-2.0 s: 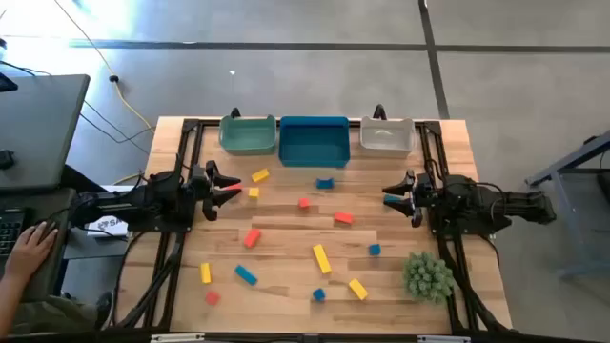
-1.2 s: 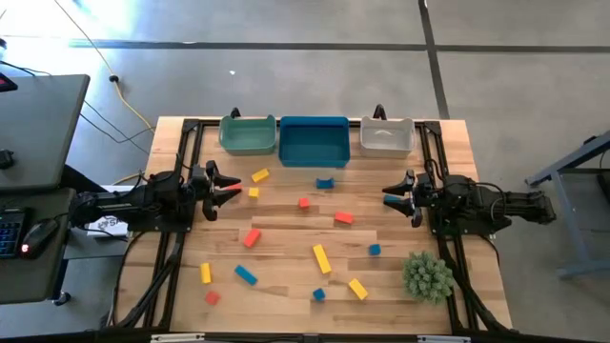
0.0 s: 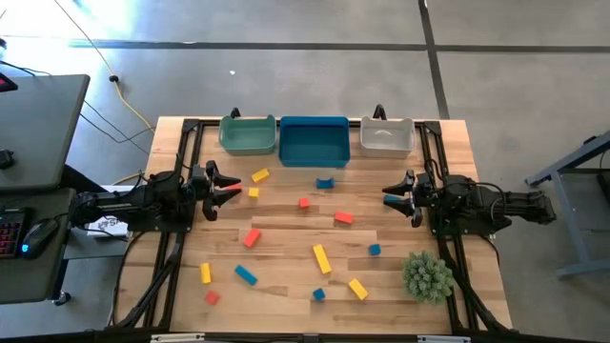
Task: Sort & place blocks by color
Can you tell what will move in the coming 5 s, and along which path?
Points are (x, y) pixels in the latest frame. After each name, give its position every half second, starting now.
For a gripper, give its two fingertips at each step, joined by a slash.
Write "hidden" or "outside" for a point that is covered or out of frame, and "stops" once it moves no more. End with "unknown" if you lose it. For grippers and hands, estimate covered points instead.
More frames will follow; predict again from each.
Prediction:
robot's left gripper: (242, 182)/(242, 191) (242, 182)/(242, 191) (242, 182)/(242, 191) (242, 182)/(242, 191) (239, 175)/(239, 183) (230, 164)/(230, 174) (231, 153)/(237, 165) (230, 158)/(236, 169) (227, 173)/(233, 184) (227, 179)/(234, 190) (230, 183)/(235, 193)

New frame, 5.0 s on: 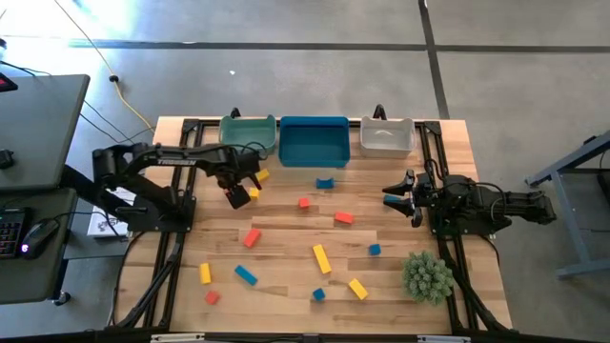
red rectangular block: (233, 191) (233, 191) (233, 191) (240, 185) (250, 172) (263, 132) (254, 107) (254, 118) hidden hidden (254, 134)
robot's left gripper: (230, 183)/(235, 193) (230, 185)/(235, 195) (232, 189)/(234, 194) (236, 189)/(237, 194) (245, 173)/(247, 179) (264, 126)/(268, 132) (248, 109)/(253, 113) (250, 125)/(254, 129) (250, 130)/(256, 135) (248, 128)/(256, 134) (246, 117)/(255, 123)
robot's right gripper: (383, 201)/(382, 191) (383, 201)/(382, 191) (383, 201)/(382, 191) (383, 201)/(382, 191) (383, 201)/(382, 191) (383, 201)/(382, 191) (383, 201)/(382, 191) (383, 201)/(382, 190) (383, 201)/(382, 190) (383, 197)/(383, 188) (396, 169)/(396, 161)

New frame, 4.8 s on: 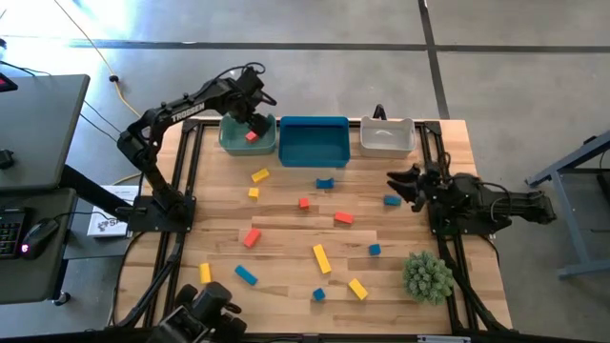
robot's right gripper: (388, 179)/(388, 172) (404, 160)/(404, 151) (377, 156)/(382, 147) (350, 156)/(357, 146) (333, 163)/(339, 151) (332, 184)/(333, 172) (327, 189)/(327, 177) (328, 185)/(329, 174) (329, 187)/(330, 176) (330, 189)/(331, 178) (330, 188)/(331, 181)

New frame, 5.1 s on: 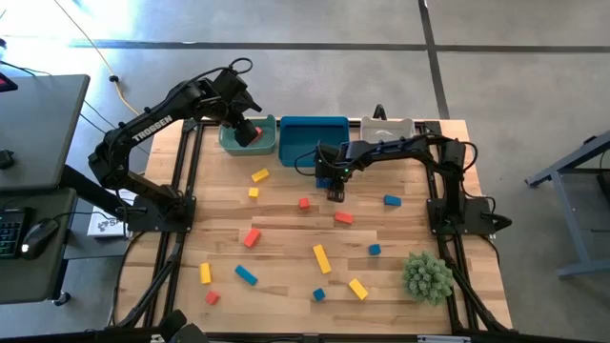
blue arch block: (325, 183) (322, 186) hidden (312, 132) (315, 138) (319, 139) hidden hidden hidden hidden hidden
robot's left gripper: (244, 119)/(251, 129) (244, 119)/(251, 129) (244, 119)/(251, 129) (244, 119)/(251, 129) (243, 120)/(251, 129) (239, 121)/(250, 130) (234, 148)/(246, 155) (234, 167)/(247, 172) (242, 182)/(255, 184) (247, 187)/(261, 189) (248, 191)/(262, 194)
robot's right gripper: (330, 188)/(331, 182) (325, 189)/(326, 184) (310, 158)/(311, 151) (316, 141)/(319, 136) (319, 144)/(323, 136) (321, 144)/(325, 135) (314, 136)/(320, 127) stops

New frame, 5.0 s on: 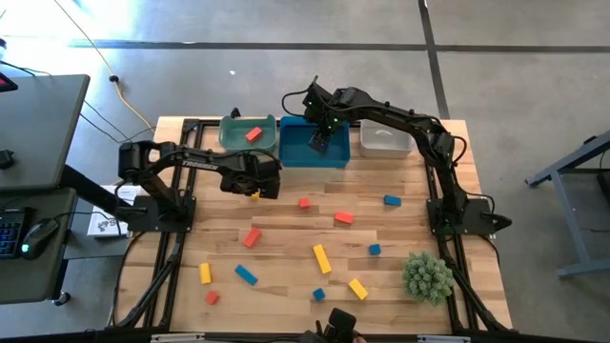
small yellow cube: (254, 192) (254, 192) hidden hidden hidden (276, 163) (277, 158) (278, 149) (279, 143) (280, 138) (281, 132)
robot's left gripper: (248, 192)/(261, 194) (248, 189)/(259, 191) (248, 194)/(256, 197) (250, 195)/(255, 197) (266, 187)/(271, 190) (276, 169)/(278, 170) (279, 162)/(279, 162) (282, 152)/(280, 152) (280, 141)/(278, 140) (282, 136)/(280, 135) (286, 134)/(285, 132)
robot's right gripper: (318, 138)/(323, 128) (318, 138)/(323, 128) (318, 138)/(323, 128) (318, 138)/(322, 129) (308, 156)/(312, 149) (300, 170)/(303, 163) (294, 160)/(297, 149) (291, 161)/(294, 150) (284, 151)/(288, 136) (282, 144)/(286, 127) (280, 142)/(283, 125)

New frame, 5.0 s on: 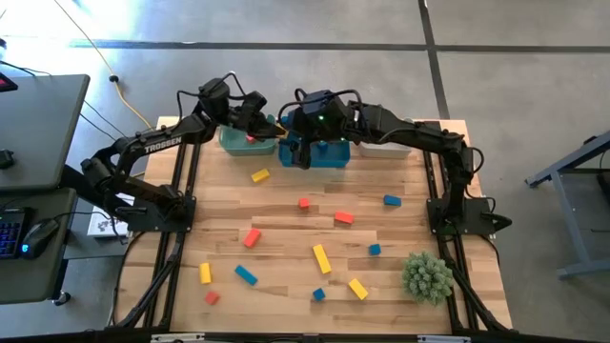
robot's right gripper: (280, 142)/(283, 125) (279, 136)/(283, 120) (280, 131)/(282, 123) (281, 130)/(284, 122) (286, 125)/(289, 118) (315, 105)/(320, 98) (353, 105)/(359, 99) (374, 106)/(379, 101) (379, 108)/(385, 104) (379, 132)/(385, 130) (378, 137)/(386, 133)

